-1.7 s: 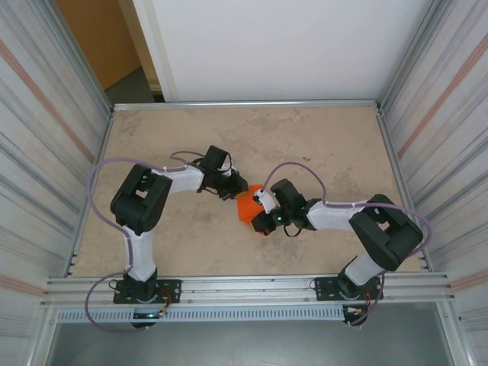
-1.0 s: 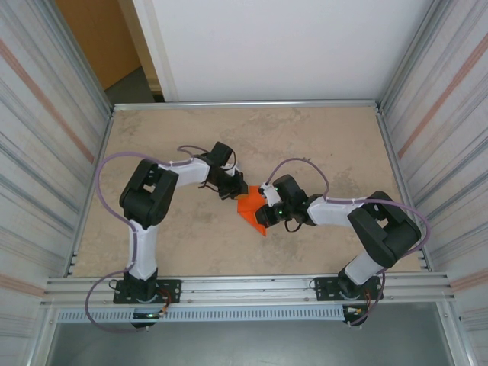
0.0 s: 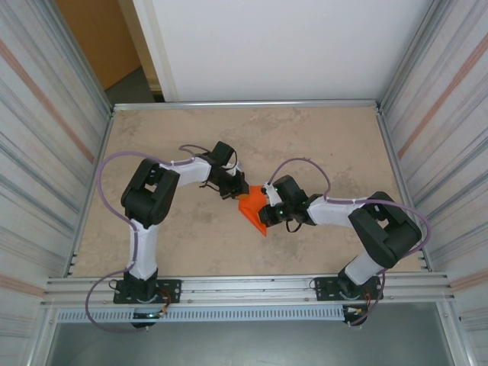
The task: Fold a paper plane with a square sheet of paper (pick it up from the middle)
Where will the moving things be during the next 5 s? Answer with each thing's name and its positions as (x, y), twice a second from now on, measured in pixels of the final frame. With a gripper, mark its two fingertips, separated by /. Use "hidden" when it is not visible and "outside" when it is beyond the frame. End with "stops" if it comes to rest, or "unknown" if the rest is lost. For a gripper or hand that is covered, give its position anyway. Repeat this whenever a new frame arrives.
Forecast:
robot's left gripper: (248, 196)/(249, 196) (249, 197)/(249, 196) (249, 196)/(249, 196) (245, 192)/(248, 190) (249, 208)/(250, 207) (251, 211)/(251, 211) (248, 212)/(248, 212) stops
robot's right gripper: (259, 216)/(259, 216) (260, 216)/(260, 216) (261, 216)/(261, 216) (260, 216)/(260, 216) (259, 216)/(259, 216) (259, 215)/(259, 215) (259, 215)/(259, 215) (259, 215)/(259, 215) (260, 208)/(272, 207) (257, 220)/(260, 220) (251, 220)/(252, 220)

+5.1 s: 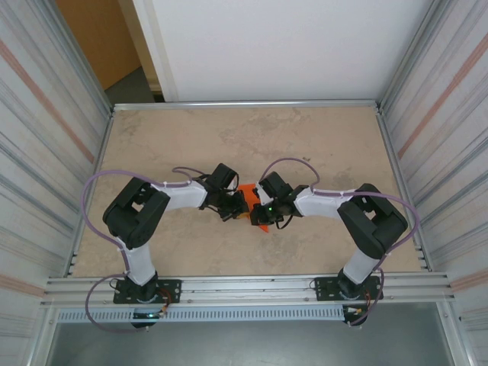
robot's left gripper: (248, 214)/(248, 214) (248, 214)/(248, 214) (248, 214)/(248, 214) (249, 214)/(249, 214) (249, 213)/(249, 213) (254, 219)/(254, 219) (250, 215)/(251, 215) (237, 204)/(237, 204) (219, 193)/(222, 192) (204, 214)/(220, 202) (211, 209)/(226, 198)
robot's right gripper: (252, 221)/(253, 221) (252, 222)/(254, 222) (259, 231)/(262, 231) (264, 222)/(266, 222) (265, 226)/(265, 226) (264, 226)/(264, 226) (264, 226)/(264, 226) (264, 224)/(264, 224) (263, 222)/(266, 222) (254, 204)/(265, 206) (252, 205)/(261, 207)

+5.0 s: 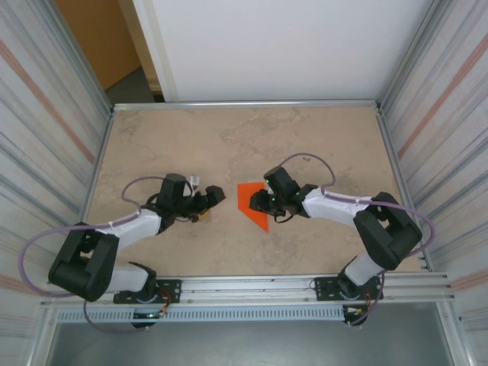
orange folded paper: (253, 203) (253, 203) (253, 203) (254, 203) (254, 203) (255, 202) (255, 201) (253, 201) (248, 201) (243, 201) (239, 201)
robot's left gripper: (211, 209)/(226, 198) (229, 212)/(238, 205) (238, 213)/(243, 209) (240, 211)/(244, 208) (241, 210)/(245, 207) (246, 208)/(250, 205) (246, 206)/(248, 205) (243, 204)/(243, 204) (235, 203)/(235, 202) stops
robot's right gripper: (252, 204)/(261, 207) (255, 205)/(263, 208) (256, 208)/(263, 210) (257, 208)/(263, 211) (257, 208)/(263, 210) (258, 209)/(263, 210) (258, 209)/(263, 210) (257, 201)/(271, 201) (245, 218)/(255, 210) (242, 219)/(249, 213) (243, 216)/(249, 211)

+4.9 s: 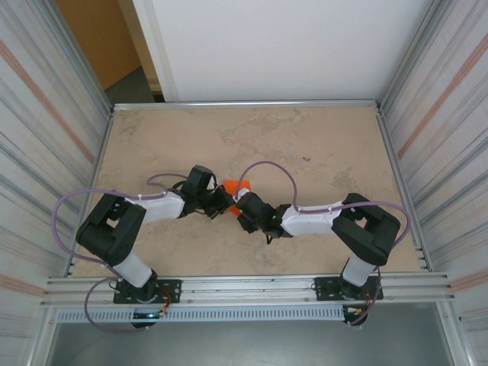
robot's left gripper: (235, 205)/(236, 205) (235, 206)/(236, 204) (226, 198)/(231, 193) (218, 205)/(223, 199) (231, 208)/(233, 206) (233, 210)/(235, 208) (234, 211)/(238, 207) (234, 211)/(238, 207) (234, 211)/(238, 207) (232, 213)/(237, 209) (232, 208)/(237, 204)

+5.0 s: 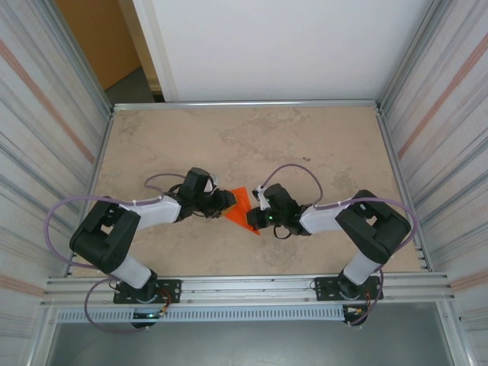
robot's right gripper: (246, 217)/(246, 217) (246, 214)/(246, 214) (247, 216)/(248, 216) (249, 216)/(250, 216) (250, 216)/(250, 216) (249, 216)/(249, 216) (249, 216)/(249, 216) (249, 216)/(250, 216) (251, 216)/(256, 218) (252, 219)/(258, 220) (247, 215)/(251, 216)

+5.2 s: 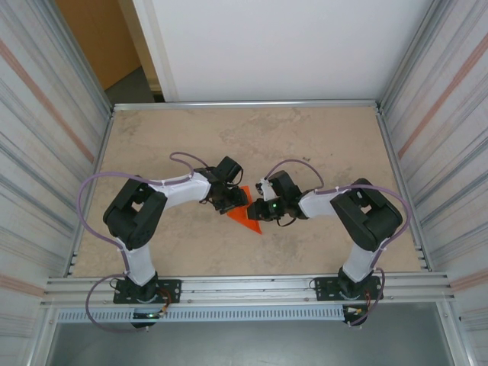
robot's left gripper: (233, 210)/(244, 206) (233, 210)/(244, 206) (233, 210)/(244, 206) (233, 210)/(244, 206) (233, 210)/(245, 206) (233, 210)/(245, 206) (232, 200)/(243, 197) (246, 201)/(250, 200) (249, 204)/(251, 203) stops

